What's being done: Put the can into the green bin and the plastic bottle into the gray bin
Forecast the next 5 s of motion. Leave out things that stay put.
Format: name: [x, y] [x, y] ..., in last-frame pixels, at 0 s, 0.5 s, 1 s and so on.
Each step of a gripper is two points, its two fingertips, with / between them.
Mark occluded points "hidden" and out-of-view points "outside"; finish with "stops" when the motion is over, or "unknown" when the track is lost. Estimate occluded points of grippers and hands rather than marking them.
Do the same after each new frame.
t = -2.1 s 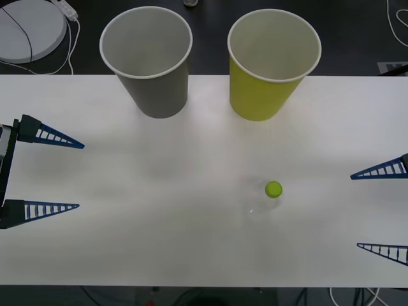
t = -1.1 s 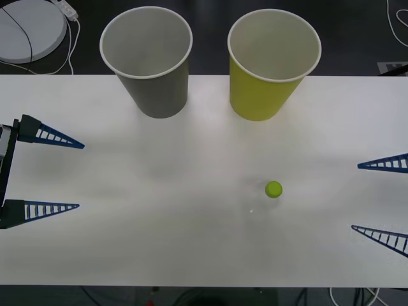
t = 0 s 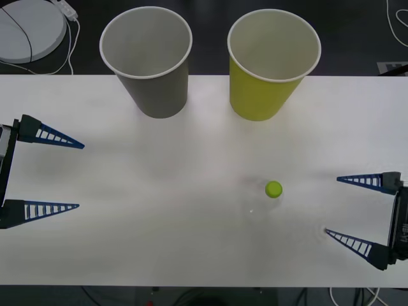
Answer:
clear plastic bottle with green cap: [264, 199] [264, 199] [264, 199] [264, 199] [264, 199] [264, 199] [263, 198] [265, 196] [284, 189] [312, 173] [333, 148]
robot's right gripper: [328, 231]/[339, 182] [307, 228]/[318, 182] [286, 222]/[298, 178] [271, 221]/[282, 177] [257, 217]/[269, 174] [250, 216]/[262, 173] [249, 206]/[257, 181] [255, 196]/[256, 190] [270, 187]/[272, 181] [296, 166]/[299, 160] [318, 137]/[320, 132]

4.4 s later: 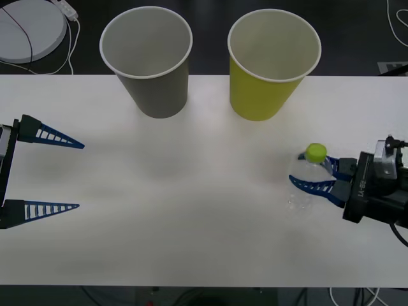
clear plastic bottle with green cap: [307, 178] [329, 153] [342, 135] [342, 125] [338, 106] [326, 87] [305, 69] [280, 50] [256, 35] [240, 21] [222, 10]
robot's right gripper: [291, 172]/[294, 166] [314, 143]/[316, 137] [327, 126]/[330, 120] [318, 114]/[321, 108] [310, 94]/[313, 88] [302, 74]/[305, 69] [281, 58]/[284, 54] [256, 42]/[259, 38] [231, 25]/[234, 21] [215, 9]/[219, 6] outside

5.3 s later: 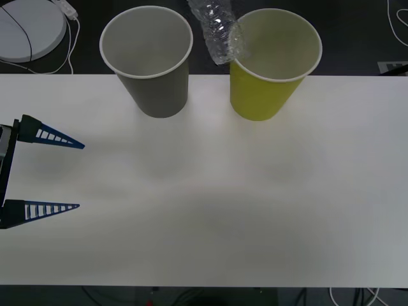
clear plastic bottle with green cap: [210, 3] [184, 0] [169, 0] [154, 0] [143, 0] [143, 0] [141, 41] [143, 62] [144, 65] stops
robot's right gripper: outside outside outside outside outside outside outside outside outside outside [147, 7]/outside

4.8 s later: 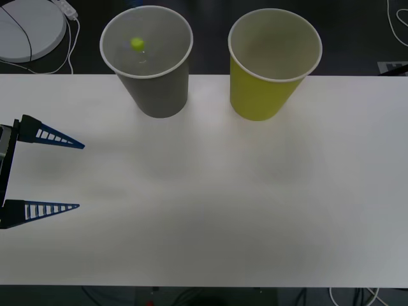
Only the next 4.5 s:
robot's right gripper: [133, 1]/outside [171, 23]/outside [213, 62]/[229, 24] [241, 95]/[251, 48] [259, 124]/[265, 71] [271, 158]/[279, 103] [291, 187]/[295, 129] [302, 206]/[304, 146] [322, 215]/[320, 155] [340, 217]/[335, 157]

